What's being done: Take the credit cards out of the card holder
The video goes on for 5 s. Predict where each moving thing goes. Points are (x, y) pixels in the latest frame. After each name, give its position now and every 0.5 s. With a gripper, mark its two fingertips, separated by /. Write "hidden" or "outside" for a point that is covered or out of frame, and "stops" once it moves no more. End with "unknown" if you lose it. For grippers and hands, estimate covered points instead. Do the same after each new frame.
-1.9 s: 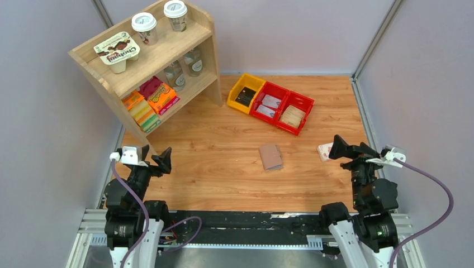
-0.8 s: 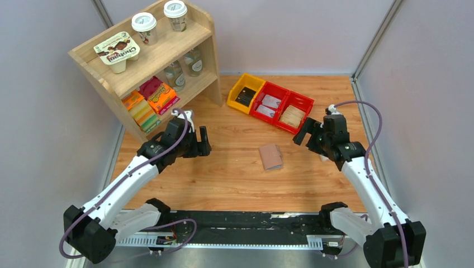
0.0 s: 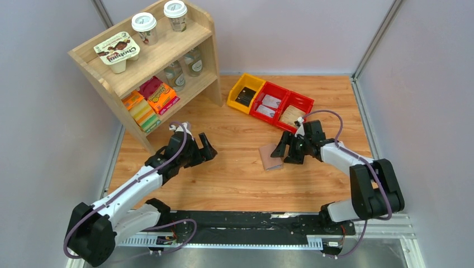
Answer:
pink card holder: (271, 157) (265, 154) (259, 152) (247, 162) (242, 166) (240, 167) (240, 166) (257, 141) (256, 146) stops
robot's left gripper: (199, 158)/(215, 152) (201, 164)/(217, 159) (200, 166)/(216, 161) (198, 168)/(214, 164) (204, 170)/(219, 166) (222, 171)/(234, 167) (232, 174)/(238, 172) (230, 155)/(241, 152) (196, 158)/(210, 153) (190, 161)/(206, 157) (205, 158)/(221, 155)
robot's right gripper: (271, 156)/(283, 160) (273, 160)/(274, 161) (264, 153)/(264, 153) (236, 173)/(247, 165) (248, 170)/(259, 170) (240, 171)/(247, 173) (245, 171)/(245, 171) (262, 143)/(262, 143) (258, 151)/(259, 151) (245, 159)/(258, 150) (266, 152)/(273, 151)

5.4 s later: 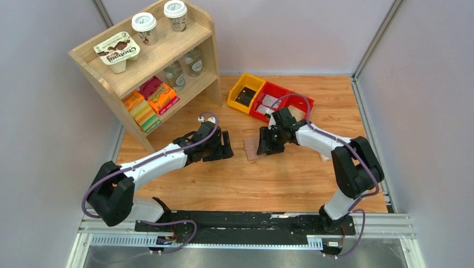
pink card holder: (254, 148) (254, 148) (254, 148) (251, 151) (247, 154) (247, 155) (247, 155) (246, 155) (245, 158) stops
robot's left gripper: (218, 157)/(233, 154) (228, 148)/(243, 146) (228, 154)/(243, 153) (231, 156)/(246, 155) (235, 154)/(246, 155) (241, 151)/(246, 153) (241, 153)/(248, 155) (244, 154)/(244, 154) (230, 156)/(230, 156) (226, 168)/(226, 168) (226, 168)/(226, 168)
robot's right gripper: (258, 153)/(267, 153) (259, 142)/(270, 144) (255, 139)/(263, 141) (255, 141)/(258, 142) (253, 147)/(254, 147) (253, 147)/(253, 147) (253, 147)/(253, 147) (253, 147)/(253, 147) (250, 148)/(251, 148) (240, 157)/(256, 154) (237, 164)/(255, 156)

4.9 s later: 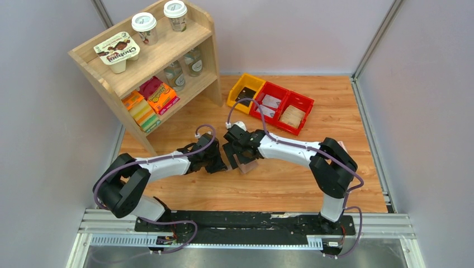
robot's left gripper: (226, 168)/(226, 168) (226, 168)/(226, 168) (225, 168)/(225, 168) (224, 170)/(224, 170) (237, 148)/(237, 148) (244, 146)/(244, 146) (215, 167)/(215, 167) (212, 171)/(212, 171) (210, 171)/(215, 170) (207, 160)/(214, 157) (219, 159)/(222, 158)
robot's right gripper: (237, 164)/(255, 155) (241, 164)/(255, 157) (258, 150)/(261, 149) (260, 157)/(262, 157) (254, 155)/(266, 156) (259, 147)/(275, 148) (248, 152)/(261, 153) (240, 159)/(252, 159) (226, 161)/(233, 161) (227, 169)/(232, 169) (231, 167)/(234, 166)

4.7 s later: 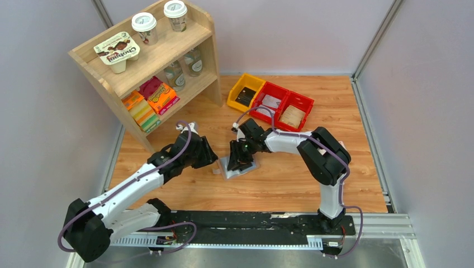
robot's left gripper: (210, 160)/(217, 157) (224, 159)/(225, 159) (223, 162)/(223, 162) (225, 156)/(229, 154) (236, 158)/(242, 155) (235, 165)/(241, 161) (238, 162)/(240, 160) (240, 156)/(241, 156) (236, 163)/(238, 161) stops
robot's right gripper: (229, 169)/(233, 169) (232, 166)/(234, 166) (233, 156)/(236, 156) (243, 157)/(247, 157) (245, 160)/(248, 160) (245, 159)/(248, 159) (246, 158)/(249, 159) (245, 158)/(248, 159) (248, 157)/(251, 158) (251, 160)/(253, 160) (251, 160)/(253, 161)

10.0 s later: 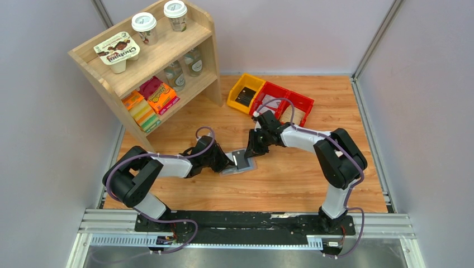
black credit card: (241, 158) (238, 159) (236, 160) (236, 161) (236, 160) (235, 161) (233, 162) (232, 162) (232, 162) (225, 164) (221, 166)
robot's left gripper: (235, 165)/(235, 165) (232, 166)/(233, 165) (225, 167)/(229, 163) (232, 164)/(235, 161) (232, 161)/(232, 161) (233, 160)/(233, 160) (229, 164)/(229, 164) (227, 167)/(230, 163) (229, 163)/(229, 163) (223, 164)/(223, 164) (218, 167)/(218, 167)

